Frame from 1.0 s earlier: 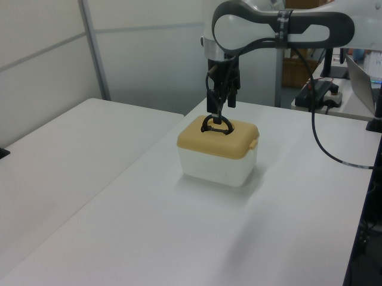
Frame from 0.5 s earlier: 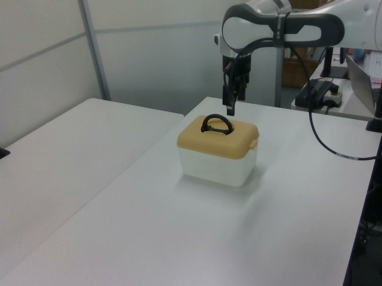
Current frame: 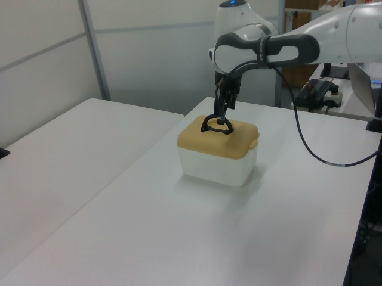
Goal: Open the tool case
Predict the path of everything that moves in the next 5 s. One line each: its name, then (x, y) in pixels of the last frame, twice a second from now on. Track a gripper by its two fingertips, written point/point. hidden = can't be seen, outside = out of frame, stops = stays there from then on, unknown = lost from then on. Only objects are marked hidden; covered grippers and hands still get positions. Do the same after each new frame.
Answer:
tan tool case lid with black handle: (218, 136) (218, 136) (218, 136) (218, 136) (218, 136) (214, 127) (188, 151) (180, 189) (174, 220) (170, 230) (171, 229)
black robot gripper: (221, 123)/(232, 108) (228, 125)/(238, 113) (220, 128)/(227, 118) (218, 125)/(222, 119) (220, 124)/(222, 119) (216, 114)/(218, 110) (190, 137)/(192, 132) (178, 176)/(180, 169) (173, 207)/(175, 200) (170, 219)/(172, 212) (172, 209)/(178, 197)

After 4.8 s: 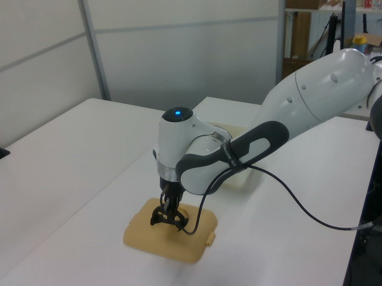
black robot gripper: (169, 220)/(173, 212) (178, 187)/(188, 172) (196, 149)/(210, 131) (217, 119)/(231, 103) (225, 110)/(241, 95) (220, 113)/(235, 98) (218, 115)/(233, 99) stops

